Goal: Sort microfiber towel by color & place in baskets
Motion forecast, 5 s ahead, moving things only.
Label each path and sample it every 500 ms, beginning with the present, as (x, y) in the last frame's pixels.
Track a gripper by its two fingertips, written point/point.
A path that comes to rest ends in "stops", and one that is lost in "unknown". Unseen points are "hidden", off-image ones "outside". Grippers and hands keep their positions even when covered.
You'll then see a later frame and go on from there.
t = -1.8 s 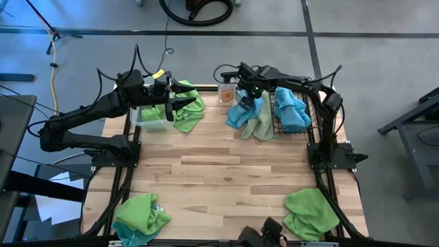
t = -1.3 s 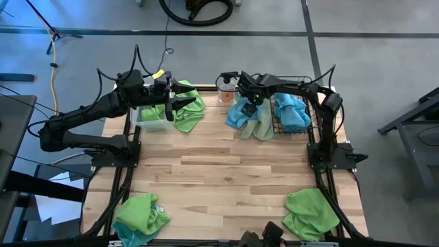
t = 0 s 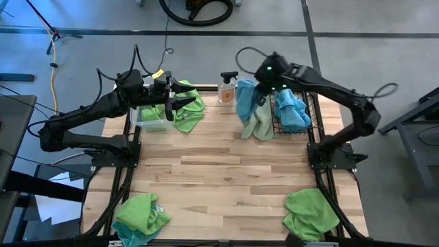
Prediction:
light blue microfiber towel: (247, 98) (248, 90) (243, 105) (231, 120) (232, 117) (237, 110) (262, 89) (277, 80) (286, 80) (290, 84) (289, 95)
robot's left gripper: (195, 89)/(196, 97) (195, 88)/(196, 97) (196, 93)/(197, 103) (193, 117)/(189, 128) (174, 113)/(168, 125) (182, 111)/(178, 123) (188, 107)/(186, 119) stops
robot's right gripper: (255, 89)/(255, 89) (257, 79)/(257, 79) (249, 93)/(249, 93) (238, 105)/(238, 105) (238, 102)/(238, 102) (238, 99)/(238, 99) (266, 76)/(266, 76) (301, 63)/(301, 63) (310, 51)/(310, 51) (306, 78)/(306, 78) (295, 108)/(295, 108)

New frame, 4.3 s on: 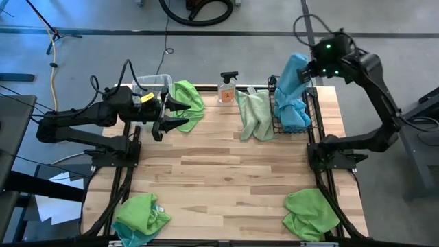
light blue microfiber towel: (291, 80) (290, 91) (289, 101) (288, 108) stops
robot's right gripper: (307, 66)/(307, 66) (300, 98)/(300, 98) (294, 110)/(294, 110) (291, 111)/(291, 111) (287, 113)/(287, 113) (287, 117)/(287, 117) (286, 119)/(287, 112) (288, 112)/(290, 105) (283, 91)/(286, 83) (259, 91)/(261, 85) (244, 118)/(243, 106)

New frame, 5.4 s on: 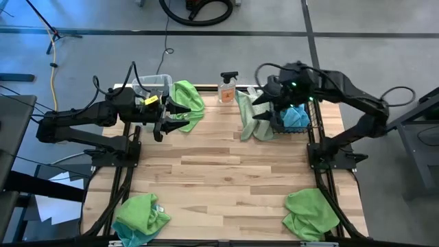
green microfiber towel with tag: (143, 213) (143, 213) (143, 213) (143, 213) (143, 213) (143, 213) (144, 213) (145, 214) (148, 215) (167, 203) (187, 182)
robot's left gripper: (191, 111)/(190, 122) (192, 110)/(191, 120) (192, 118)/(191, 129) (162, 174)/(163, 182) (138, 202)/(140, 213) (130, 212)/(130, 225) (138, 209)/(137, 222) (138, 215)/(138, 215) (136, 216)/(136, 216) (155, 201)/(155, 201) (195, 177)/(195, 177)
robot's right gripper: (253, 118)/(252, 106) (246, 128)/(244, 117) (235, 132)/(234, 120) (235, 123)/(235, 112) (234, 128)/(235, 117) (236, 134)/(238, 123) stops

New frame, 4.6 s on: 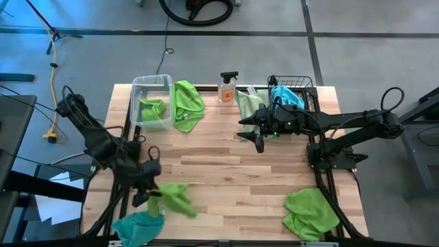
green microfiber towel with tag: (171, 200) (190, 178) (209, 156) (215, 135) (199, 115) (184, 96) (168, 88) (155, 98) (153, 104) (152, 108) (152, 108)
robot's left gripper: (161, 195)/(161, 195) (203, 169)/(203, 169) (214, 139)/(214, 139) (214, 127)/(214, 127) (215, 121)/(215, 121) (197, 102)/(197, 102) (160, 68)/(160, 68) (144, 84)/(144, 84) (154, 94)/(154, 94) (153, 106)/(153, 106) (153, 108)/(153, 109)
robot's right gripper: (237, 134)/(239, 123) (237, 133)/(238, 122) (249, 121)/(248, 109) (250, 119)/(250, 107) (250, 121)/(249, 109) (250, 123)/(249, 110) (249, 118)/(249, 106) (249, 118)/(249, 106) (242, 121)/(243, 110) stops

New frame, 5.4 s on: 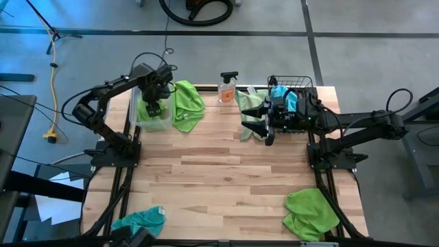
robot's left gripper: (149, 103)/(151, 111) (150, 91)/(154, 100) (175, 73)/(180, 80) (193, 81)/(194, 93) (214, 113)/(214, 125) stops
robot's right gripper: (241, 123)/(242, 113) (241, 123)/(242, 113) (241, 123)/(242, 113) (247, 114)/(247, 101) (247, 117)/(246, 104) (246, 124)/(244, 113) (277, 180)/(280, 172) (301, 204)/(308, 198) (304, 215)/(312, 207) (305, 218)/(312, 210) (309, 220)/(309, 219)

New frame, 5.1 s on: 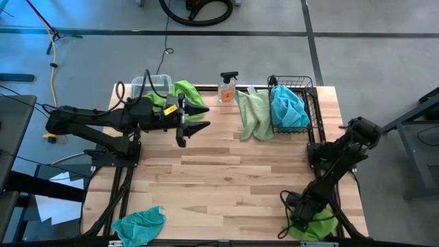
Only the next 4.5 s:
green microfiber towel: (312, 221) (272, 200) (241, 160) (237, 148) (233, 135) (230, 127) (233, 131) (233, 133) (221, 127) (200, 116)
robot's left gripper: (210, 110)/(211, 122) (196, 98)/(199, 111) (198, 103)/(200, 116) (199, 109)/(201, 122) (202, 112)/(202, 126) (215, 116)/(214, 132) (230, 122)/(230, 139) (231, 129)/(231, 137) (229, 130)/(229, 130) (202, 110)/(202, 110)
robot's right gripper: (307, 218)/(307, 218) (280, 201)/(280, 201) (245, 165)/(245, 165) (237, 130)/(237, 130) (229, 129)/(229, 129) (229, 128)/(229, 128) (229, 131)/(229, 130) (229, 133)/(229, 131) (232, 136)/(231, 126) (251, 123)/(251, 112)

